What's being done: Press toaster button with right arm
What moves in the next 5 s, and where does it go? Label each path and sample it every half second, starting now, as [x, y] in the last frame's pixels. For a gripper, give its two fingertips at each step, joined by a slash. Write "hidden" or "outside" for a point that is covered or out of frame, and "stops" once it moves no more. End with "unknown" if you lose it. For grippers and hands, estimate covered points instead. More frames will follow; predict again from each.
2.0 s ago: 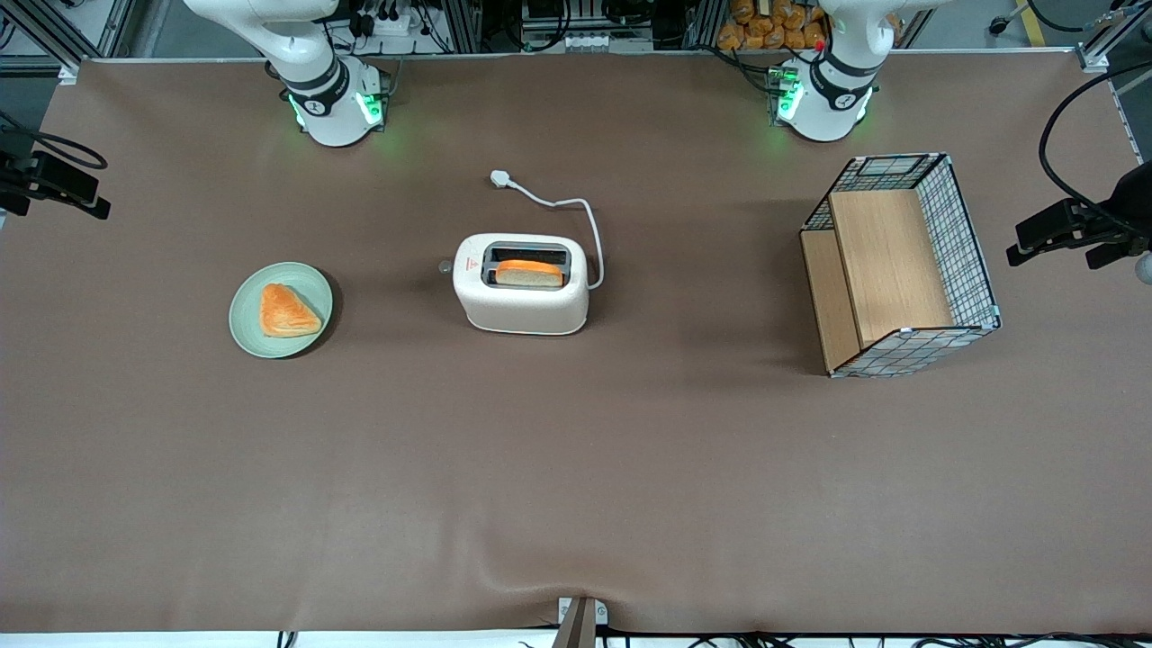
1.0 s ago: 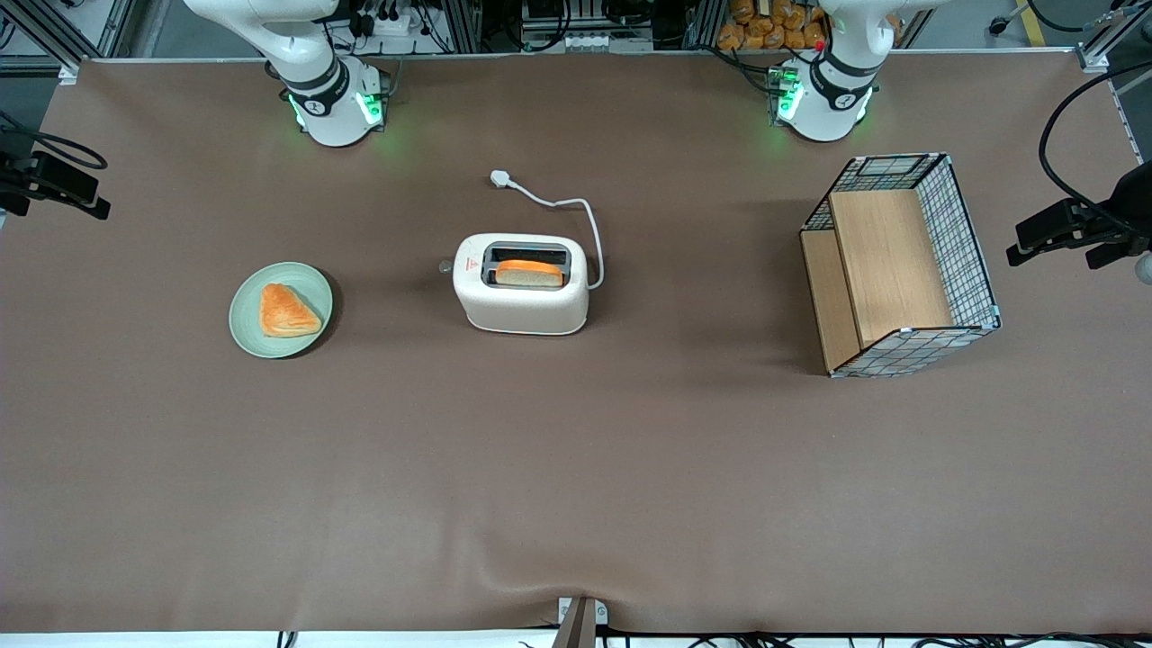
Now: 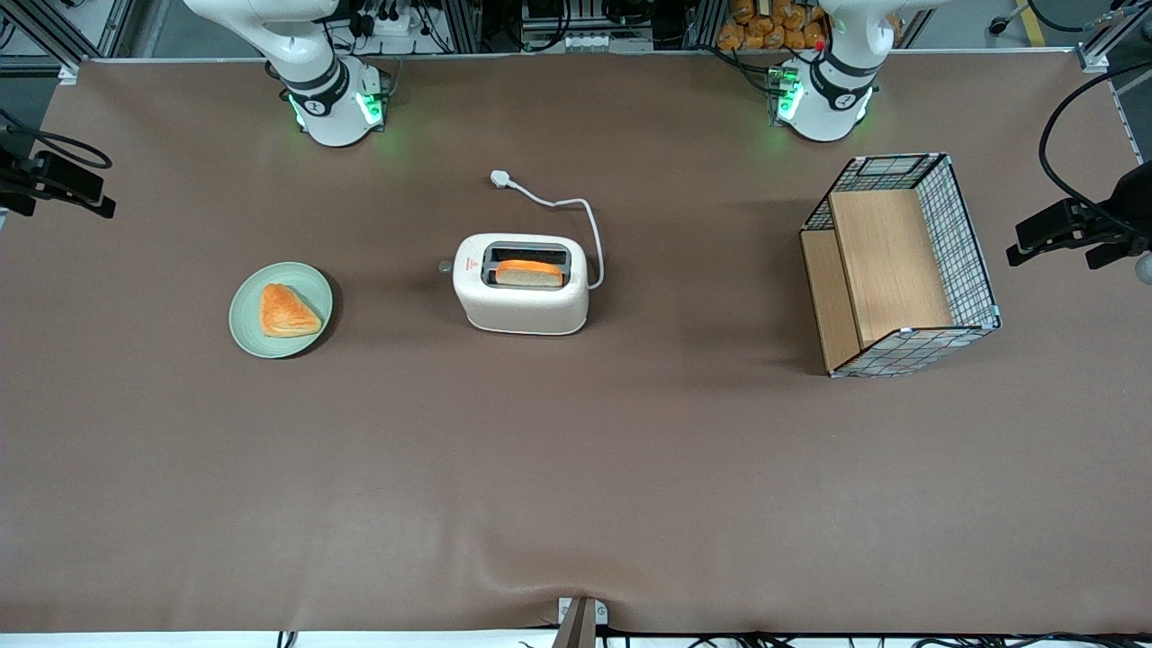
gripper: [38, 209]/[112, 210] [128, 222]/[187, 216] [250, 236]/[298, 224] [362, 251]/[382, 246] [413, 241]/[414, 240] [437, 250]/[438, 250] [441, 260]/[442, 260] [446, 262]/[447, 262] [448, 266]/[448, 266] [450, 271]/[450, 271] [450, 276]/[450, 276]

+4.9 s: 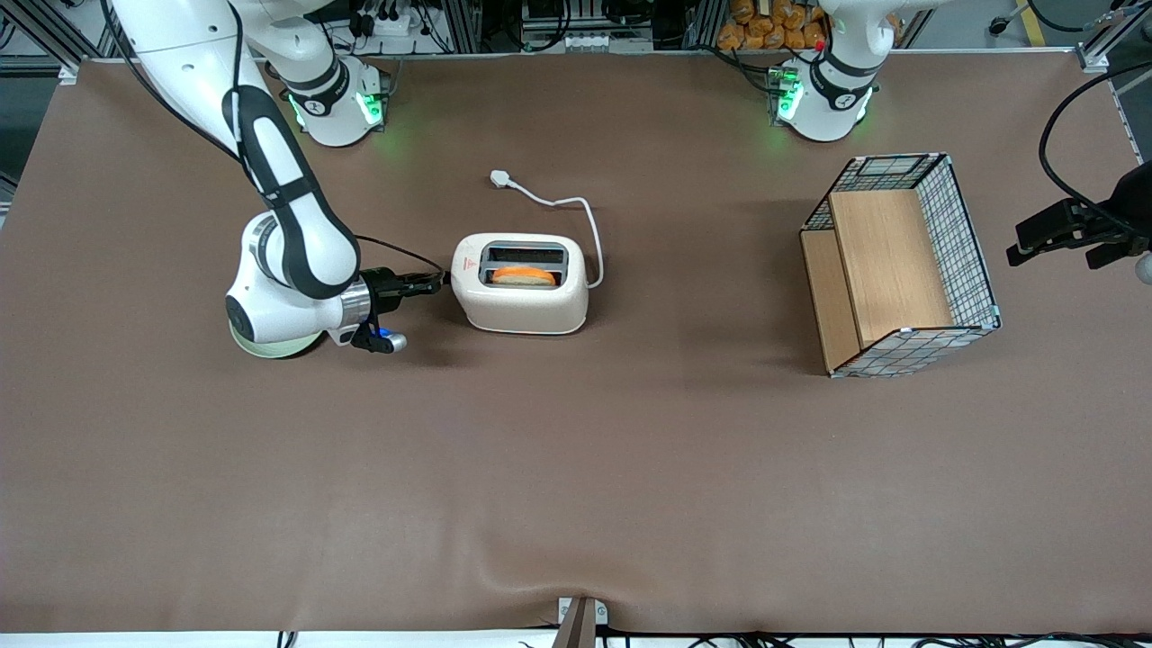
gripper: [450, 276]/[450, 276] [451, 276]/[451, 276] [429, 284]/[435, 284] [368, 300]/[398, 298] [266, 313]/[305, 309] [129, 286]/[178, 278] [105, 260]/[165, 254] [102, 248]/[164, 241] [68, 217]/[135, 212] stops

